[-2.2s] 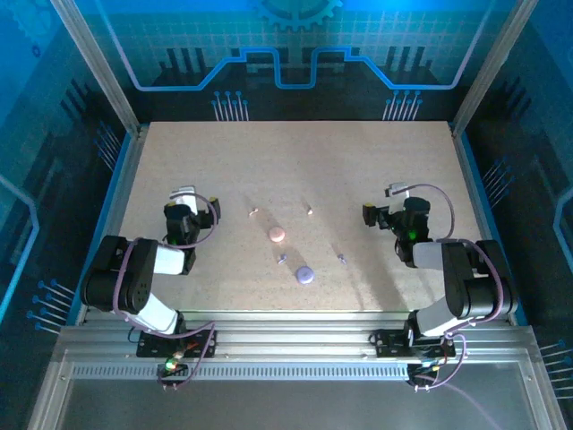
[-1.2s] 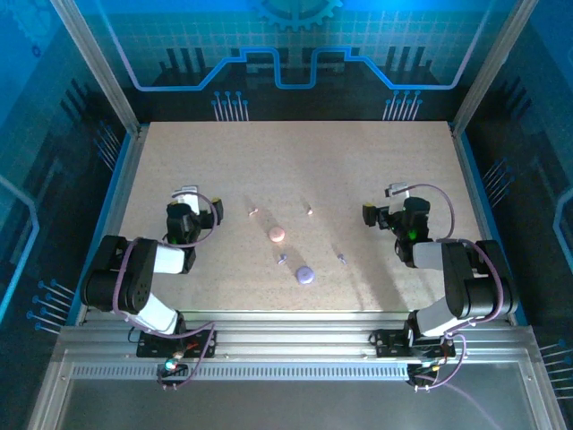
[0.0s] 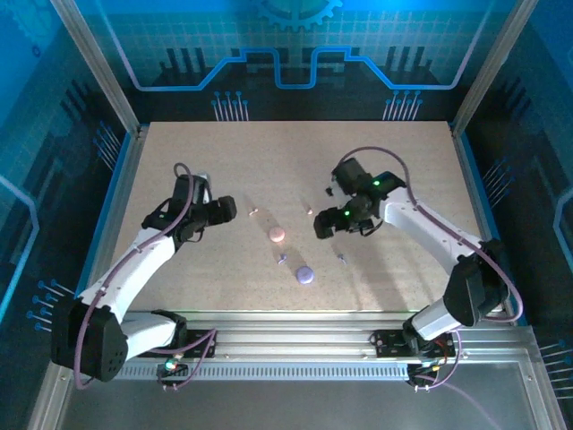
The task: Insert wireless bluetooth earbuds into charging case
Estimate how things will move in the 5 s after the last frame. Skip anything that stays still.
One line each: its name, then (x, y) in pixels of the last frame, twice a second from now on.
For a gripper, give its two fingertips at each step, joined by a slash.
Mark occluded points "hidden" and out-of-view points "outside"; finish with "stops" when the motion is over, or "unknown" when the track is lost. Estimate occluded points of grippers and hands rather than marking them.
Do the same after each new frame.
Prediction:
purple round charging case: (304, 275) (304, 275) (304, 275) (305, 275) (306, 275) hidden (296, 218) (293, 215) (285, 217) hidden hidden
robot's left gripper: (203, 212)/(229, 209) (204, 239)/(229, 233) (205, 240)/(230, 234) (208, 241)/(233, 235) (211, 241)/(235, 236) (228, 220)/(246, 223) (250, 220)/(262, 232) (260, 221)/(270, 237) (262, 221)/(271, 238) (259, 217)/(269, 233) (260, 218)/(267, 228)
robot's right gripper: (322, 233)/(350, 229) (299, 267)/(323, 263) (295, 277)/(318, 272) (296, 279)/(316, 275) (301, 277)/(316, 274) (305, 244)/(318, 246) (293, 225)/(304, 230) (287, 207)/(296, 214) (274, 215)/(283, 220) (266, 216)/(275, 220) (256, 218)/(266, 222)

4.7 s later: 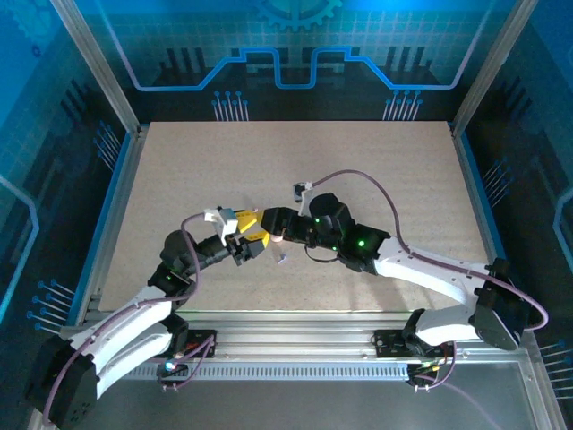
purple round charging case: hidden hidden (261, 222) (270, 224) (279, 226) (283, 227) (283, 227) (288, 228) (291, 234) (286, 239) (282, 240)
robot's left gripper: (259, 216)/(269, 231) (260, 218)/(265, 226) (261, 224)/(264, 228) (272, 224)/(274, 229) (280, 227)/(281, 232) (282, 228)/(283, 233) (282, 228)/(283, 234) (280, 222)/(282, 241) (277, 229)/(280, 250) (280, 234)/(281, 253) (281, 238)/(282, 252)
robot's right gripper: (262, 216)/(272, 221) (255, 218)/(265, 222) (262, 217)/(279, 216) (290, 218)/(298, 199) (296, 237)/(294, 217) (294, 234)/(290, 217) (290, 232)/(288, 221) (293, 227)/(292, 223) (300, 231)/(299, 227) (291, 240)/(291, 236) (288, 240)/(287, 237)

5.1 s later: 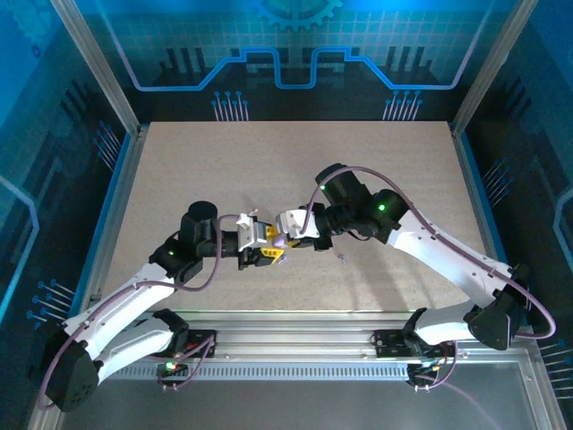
purple round charging case: (281, 240) (281, 240) (282, 240) (284, 238) (280, 226) (254, 221) (240, 221) (232, 218) stops
robot's left gripper: (281, 239)/(282, 252) (282, 242)/(282, 248) (282, 243)/(283, 249) (282, 242)/(282, 249) (279, 231)/(281, 237) (256, 226)/(260, 230) (237, 224)/(242, 227) (231, 222)/(236, 225) stops
robot's right gripper: (288, 240)/(287, 237) (288, 245)/(286, 232) (286, 244)/(285, 227) (296, 220)/(298, 203) (304, 227)/(309, 213) (306, 223)/(316, 217) (296, 244)/(309, 249) (277, 253)/(287, 259) (280, 256)/(289, 262) stops

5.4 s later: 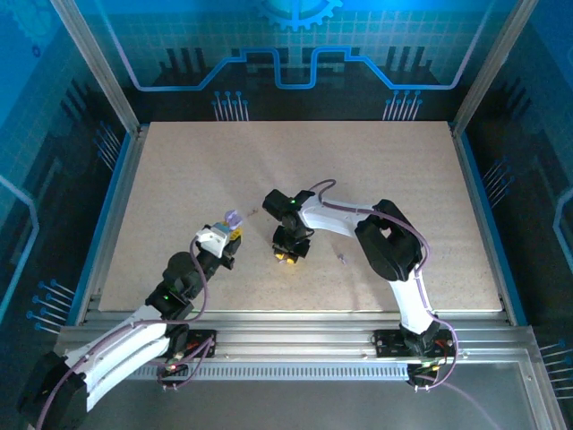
purple round charging case: (233, 219) (242, 220) (250, 221) (259, 231) (269, 235) (276, 237) (275, 236) stops
purple earbud: (283, 259) (289, 257) (295, 256) hidden hidden hidden hidden hidden hidden hidden (274, 234)
robot's left gripper: (233, 224)/(238, 227) (240, 228)/(244, 231) (252, 227)/(256, 230) (259, 237)/(263, 241) (271, 241)/(273, 245) (275, 240)/(277, 244) stops
robot's right gripper: (285, 257)/(290, 260) (289, 253)/(293, 254) (300, 254)/(305, 255) (297, 240)/(302, 241) (302, 232)/(307, 231) (288, 229)/(293, 227) (281, 232)/(285, 230) (279, 233)/(284, 230) (274, 234)/(284, 228) (274, 230)/(286, 224) (283, 232)/(293, 234)

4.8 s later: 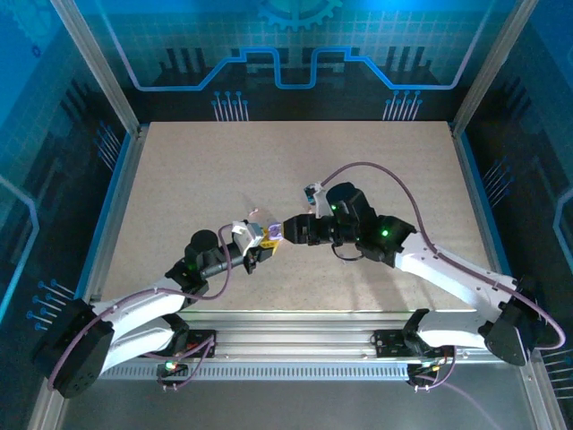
purple round charging case: (275, 232) (275, 233) (276, 233) (276, 234) (276, 234) (276, 234) (276, 234) (276, 234) (276, 234) (280, 236) (285, 238)
purple earbud: (275, 234) (275, 234) (276, 235) (276, 236) (276, 236) (276, 236) (276, 236) (276, 236) (276, 237) (280, 239) (285, 241)
robot's left gripper: (275, 236)/(278, 240) (275, 235)/(278, 240) (276, 235)/(279, 240) (276, 236)/(279, 241) (276, 236)/(279, 241) (276, 235)/(278, 240) (276, 235)/(278, 240) (276, 236)/(278, 241) (276, 237)/(279, 242) (279, 240)/(281, 245) (292, 245)/(294, 250)
robot's right gripper: (283, 228)/(294, 228) (284, 232)/(294, 237) (282, 232)/(291, 238) (280, 230)/(288, 236) (279, 231)/(287, 236) (276, 226)/(284, 232) (273, 225)/(281, 230) (272, 224)/(280, 230) (279, 228)/(287, 232) (309, 222)/(319, 224) (345, 241)/(355, 239)

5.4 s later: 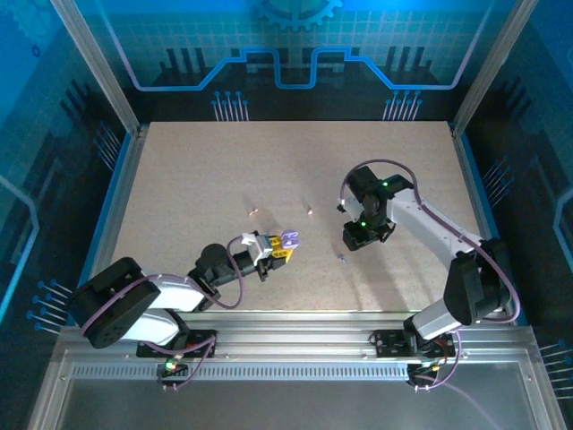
robot's right gripper: (353, 246)/(362, 243) (349, 247)/(358, 242) (340, 254)/(348, 248) (338, 258)/(346, 253) (338, 260)/(346, 255) (339, 260)/(346, 255) (342, 260)/(349, 256) (344, 260)/(349, 257) (340, 253)/(345, 252) (335, 245)/(340, 244) (328, 233)/(333, 234)

